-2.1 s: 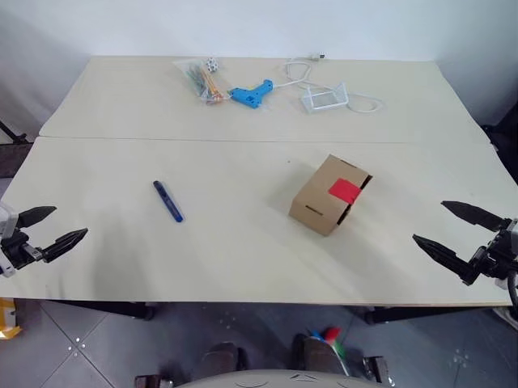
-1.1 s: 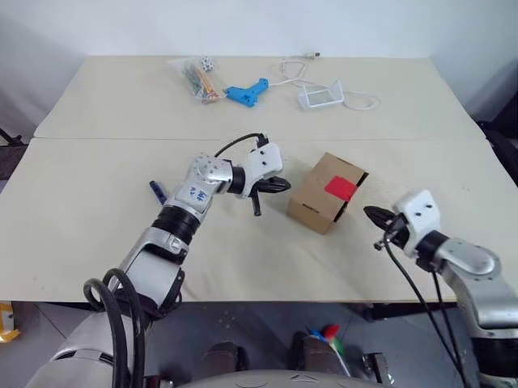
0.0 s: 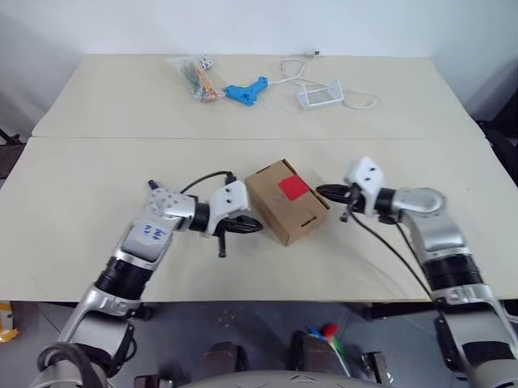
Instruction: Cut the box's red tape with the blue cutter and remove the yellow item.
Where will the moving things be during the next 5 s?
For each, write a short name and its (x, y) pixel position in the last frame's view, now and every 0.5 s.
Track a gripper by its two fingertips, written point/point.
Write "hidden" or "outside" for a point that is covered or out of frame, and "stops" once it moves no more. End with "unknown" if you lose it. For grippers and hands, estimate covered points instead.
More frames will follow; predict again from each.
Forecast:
blue cutter: (165, 200) (165, 200) (165, 200) hidden hidden hidden (174, 189) (195, 226) (244, 263) (276, 268) (286, 265)
left gripper: (261, 225)/(263, 228) (130, 256)/(146, 244) (23, 289)/(53, 262) (76, 259)/(104, 241) (130, 230)/(154, 220) (165, 210)/(180, 206) (170, 202)/(178, 201) (188, 227)/(191, 232) (237, 258)/(236, 266) (267, 264)/(267, 271) (276, 260)/(276, 268)
right gripper: (316, 188)/(316, 192) (350, 189)/(342, 215) (366, 189)/(351, 235) (364, 186)/(351, 233) (363, 183)/(350, 230) (363, 181)/(350, 227) (364, 182)/(351, 228) (357, 203)/(349, 250) (334, 242)/(330, 274) (310, 261)/(308, 275) (294, 263)/(295, 268)

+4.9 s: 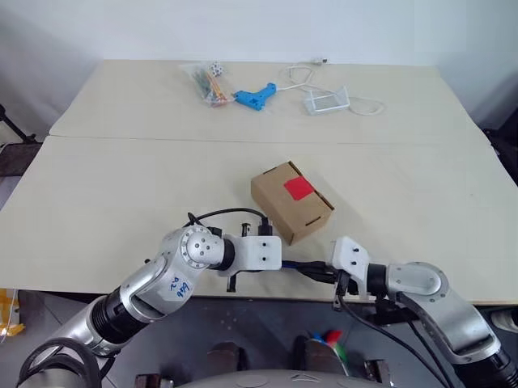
blue cutter: (286, 265) (287, 264) (287, 265) (286, 264) (284, 266) (267, 270) (269, 270) (271, 272) stops
left gripper: (276, 260)/(276, 268) (278, 260)/(278, 268) (278, 260)/(278, 268) (277, 260)/(277, 267) (275, 262)/(274, 269) (257, 263)/(256, 276) (257, 261)/(256, 279) (261, 268)/(260, 276) stops
right gripper: (294, 264)/(295, 268) (297, 261)/(297, 266) (299, 260)/(299, 264) (283, 258)/(283, 262) (282, 264)/(282, 270) (305, 259)/(304, 262) (305, 260)/(304, 263) (301, 257)/(300, 260) (282, 264)/(282, 268) (278, 262)/(277, 266) (289, 269)/(289, 273)

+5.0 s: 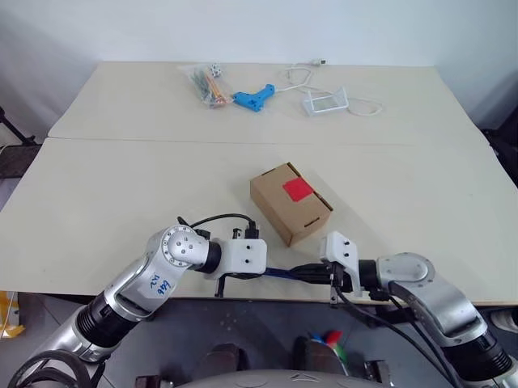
blue cutter: (274, 272) (274, 272) (269, 255) (271, 242) (274, 245) (274, 250) (278, 246) (278, 243) (280, 244) (300, 237) (333, 224)
left gripper: (264, 268)/(263, 275) (264, 268)/(263, 275) (257, 249)/(255, 256) (269, 235)/(266, 245) (268, 236)/(265, 245) (270, 241)/(266, 248) (271, 236)/(269, 243) (271, 234)/(269, 242) (272, 234)/(269, 242) (255, 231)/(253, 238) (228, 227)/(227, 232)
right gripper: (289, 269)/(289, 273) (265, 269)/(265, 273) (325, 250)/(318, 269) (293, 245)/(295, 249) (316, 250)/(316, 252) (287, 251)/(290, 256) (276, 250)/(275, 254) (271, 239)/(274, 244) (283, 243)/(284, 247) (307, 236)/(307, 242) (345, 225)/(343, 232)

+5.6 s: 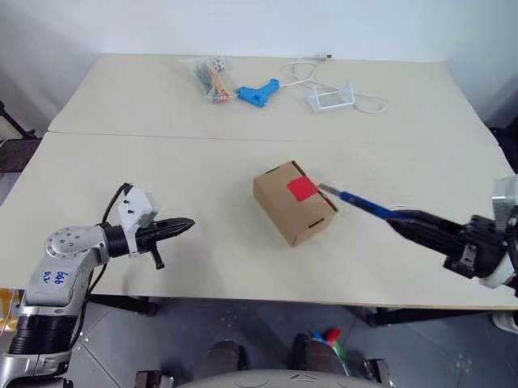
blue cutter: (372, 209) (376, 192) (352, 173) (345, 172) (342, 179) (341, 175) (334, 173) (334, 172) (333, 172) (332, 176) (331, 183)
left gripper: (194, 221)/(194, 224) (246, 196)/(246, 199) (285, 183)/(285, 187) (285, 187)/(285, 191) (285, 189)/(285, 192) stops
right gripper: (390, 211)/(386, 219) (393, 193)/(388, 203) (362, 170)/(357, 181) (352, 170)/(347, 179) (347, 177)/(343, 184) (346, 173)/(342, 180) (339, 171)/(335, 179) (339, 170)/(335, 178) (338, 169)/(334, 177) (338, 174)/(334, 181) (338, 181)/(335, 188)

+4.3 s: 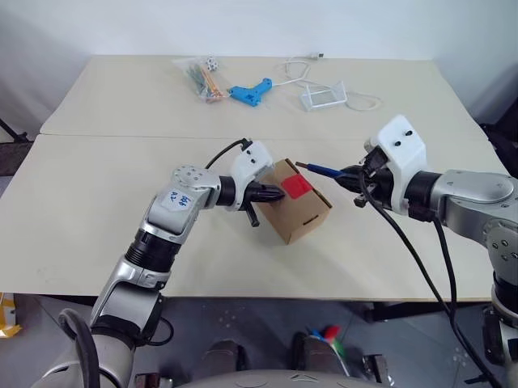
cardboard box with red tape: (290, 201) (290, 201) (290, 201) (290, 201) (289, 203) (287, 202) (287, 202) (287, 202) (276, 214) (276, 225) (279, 230)
blue cutter: (332, 173) (331, 180) (330, 187) (341, 202) (379, 205) (433, 197) (431, 215) (428, 220) stops
left gripper: (284, 192)/(284, 196) (284, 193)/(284, 196) (285, 193)/(285, 196) (285, 194)/(285, 197) (277, 189)/(277, 192) (261, 180)/(261, 183) (221, 209)/(221, 212) (242, 210)/(242, 213) (246, 225)/(246, 229) (248, 242)/(248, 245) (257, 252)/(257, 255)
right gripper: (338, 171)/(333, 179) (338, 178)/(334, 186) (338, 186)/(335, 192) (346, 200)/(343, 207) (386, 205)/(382, 212) (443, 201)/(438, 207) (455, 186)/(433, 202) (357, 194)/(351, 201) (307, 228)/(307, 232) (304, 243)/(304, 247) (309, 241)/(307, 246)

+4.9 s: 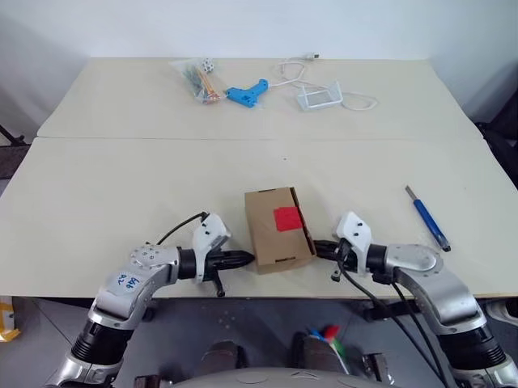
left gripper: (255, 256)/(255, 259) (265, 235)/(265, 239) (276, 214)/(276, 218) (276, 212)/(276, 216) (275, 213)/(275, 217) (274, 214)/(274, 218) (273, 216)/(273, 219) stops
right gripper: (308, 245)/(308, 249) (316, 226)/(306, 234) (324, 207)/(305, 218) (321, 208)/(299, 220) (319, 204)/(297, 219) (317, 200)/(296, 221) (316, 202)/(297, 222) (312, 203)/(294, 218) (317, 210)/(311, 215) (320, 213)/(318, 216) (314, 216)/(314, 218)

